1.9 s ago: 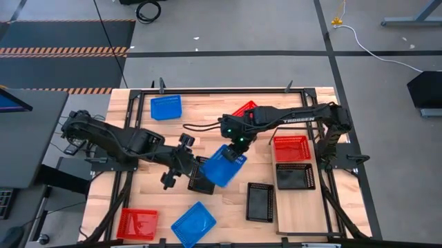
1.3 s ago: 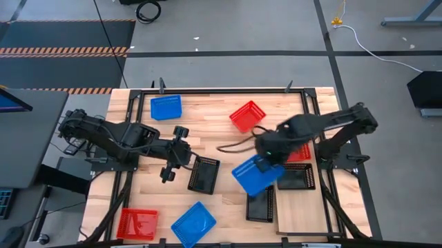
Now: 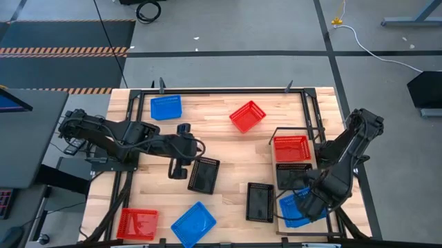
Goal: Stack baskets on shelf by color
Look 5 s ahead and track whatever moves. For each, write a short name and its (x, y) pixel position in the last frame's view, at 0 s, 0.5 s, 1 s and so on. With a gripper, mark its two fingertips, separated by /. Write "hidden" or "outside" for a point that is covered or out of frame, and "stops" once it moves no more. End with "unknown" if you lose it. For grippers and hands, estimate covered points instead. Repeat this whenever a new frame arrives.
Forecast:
blue basket: (304, 206) (301, 207) (299, 209) (300, 209) (300, 210) (300, 210) (299, 211) (300, 211) (300, 213) (298, 213) (296, 215)
robot's left gripper: (202, 151)/(202, 158) (211, 150)/(211, 157) (211, 150)/(211, 157) (211, 150)/(211, 157) (211, 150)/(211, 157) (210, 150)/(211, 157) (208, 150)/(209, 156) (208, 150)/(209, 156) (208, 150)/(209, 156) (208, 151)/(209, 157) (207, 156)/(208, 162)
robot's right gripper: (321, 203)/(323, 202) (317, 203)/(319, 203) (316, 204)/(318, 204) (320, 209)/(324, 208) (305, 205)/(309, 201) (296, 201)/(295, 195) (292, 203)/(290, 197) (290, 203)/(288, 197) (291, 202)/(291, 199) stops

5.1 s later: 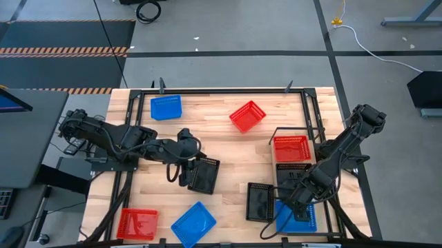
robot's left gripper: (207, 156)/(207, 162) (206, 157)/(206, 164) (205, 168)/(205, 174) (233, 198)/(232, 204) (239, 197)/(239, 202) (238, 201)/(237, 207) (237, 202)/(236, 208) (217, 189)/(217, 195) (198, 150)/(198, 156) (193, 140)/(195, 145) (196, 136)/(197, 141)
robot's right gripper: (290, 206)/(289, 202) (296, 204)/(296, 199) (292, 208)/(291, 204) (305, 218)/(308, 216) (306, 217)/(310, 215) (311, 210)/(315, 208) (313, 206)/(317, 203) (298, 211)/(300, 207) (273, 191)/(276, 188) (256, 164)/(259, 161) (247, 117)/(250, 115)

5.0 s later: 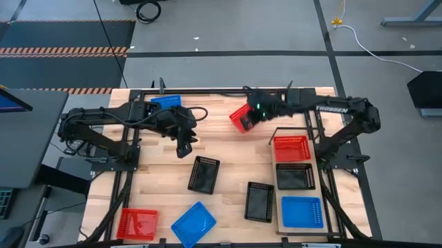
red basket: (247, 116) (247, 116) (247, 116) (247, 116) (247, 116) (247, 116) (247, 116) (248, 119) (249, 123) (250, 127) (252, 129)
robot's left gripper: (196, 136)/(197, 141) (197, 126)/(198, 131) (202, 123)/(204, 127) (205, 124)/(207, 128) (205, 124)/(208, 128) (205, 124)/(207, 128) (204, 130)/(206, 134) (202, 130)/(204, 135) (202, 130)/(204, 135) (202, 132)/(205, 136) (202, 135)/(205, 139)
robot's right gripper: (247, 117)/(250, 115) (253, 116)/(259, 112) (258, 111)/(264, 106) (257, 113)/(263, 108) (256, 114)/(262, 110) (254, 114)/(261, 111) (250, 121)/(257, 118) (243, 139)/(247, 133) (233, 147)/(237, 140) (249, 142)/(246, 134) (250, 143)/(247, 136)

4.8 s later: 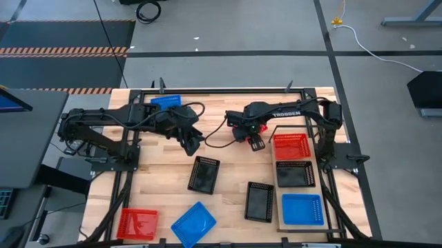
red basket: (250, 127) (254, 132) (235, 119) (256, 131) (273, 149) (297, 148) (295, 144) (294, 145) (293, 146) stops
robot's left gripper: (202, 134)/(205, 138) (202, 135)/(205, 139) (202, 133)/(205, 137) (207, 126)/(209, 131) (204, 129)/(206, 135) (208, 132)/(209, 137) (209, 126)/(210, 131) (210, 124)/(211, 129) (210, 123)/(212, 128) (201, 129)/(202, 133) (179, 138)/(186, 142)
robot's right gripper: (251, 141)/(249, 134) (254, 146)/(254, 144) (233, 131)/(233, 130) (248, 142)/(248, 141) (263, 160)/(263, 160) (291, 157)/(291, 157) (289, 154)/(289, 154) (288, 157)/(288, 156) (290, 155)/(291, 150) (276, 166)/(278, 161) (255, 167)/(258, 164)

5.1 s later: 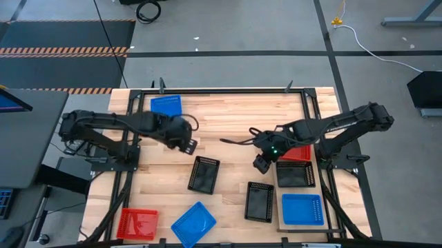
black basket: (204, 175) (204, 175) (204, 175) (203, 176) (209, 143) (202, 143) (201, 142) (200, 142) (202, 141) (207, 130) (233, 132)
robot's left gripper: (182, 144)/(189, 147) (179, 166)/(189, 166) (188, 169)/(196, 170) (201, 165)/(201, 165) (210, 134)/(210, 134) (204, 134)/(204, 134) (204, 136)/(204, 136) (203, 134)/(203, 134) (203, 133)/(203, 133) (210, 117)/(211, 119) (202, 98)/(206, 105)
robot's right gripper: (254, 167)/(257, 163) (249, 159)/(252, 155) (247, 159)/(249, 155) (241, 156)/(243, 151) (233, 155)/(232, 148) (219, 148)/(219, 139) (212, 161)/(209, 152) (210, 155)/(209, 150) (212, 150)/(212, 149) (213, 146)/(213, 146) (236, 145)/(236, 144)

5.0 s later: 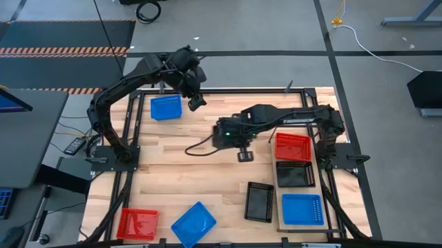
black basket: (233, 132) (266, 145) (290, 160) (291, 164) (291, 168) (291, 169) (291, 170) (291, 170) (291, 170) (295, 176) (298, 177)
robot's left gripper: (202, 98)/(206, 105) (204, 91)/(207, 98) (206, 92)/(209, 98) (210, 98)/(214, 104) (217, 102)/(220, 107) (217, 103)/(221, 109) (216, 103)/(220, 109) (217, 106)/(221, 111) (218, 108)/(221, 114) (217, 113)/(220, 119) (217, 113)/(220, 119)
robot's right gripper: (236, 145)/(236, 144) (268, 155)/(268, 155) (297, 171)/(297, 170) (303, 180)/(303, 180) (298, 177)/(297, 173) (300, 187)/(300, 182) (305, 193)/(304, 187) (287, 186)/(287, 180) (280, 185)/(280, 180) (290, 194)/(290, 189) (291, 194)/(292, 188)

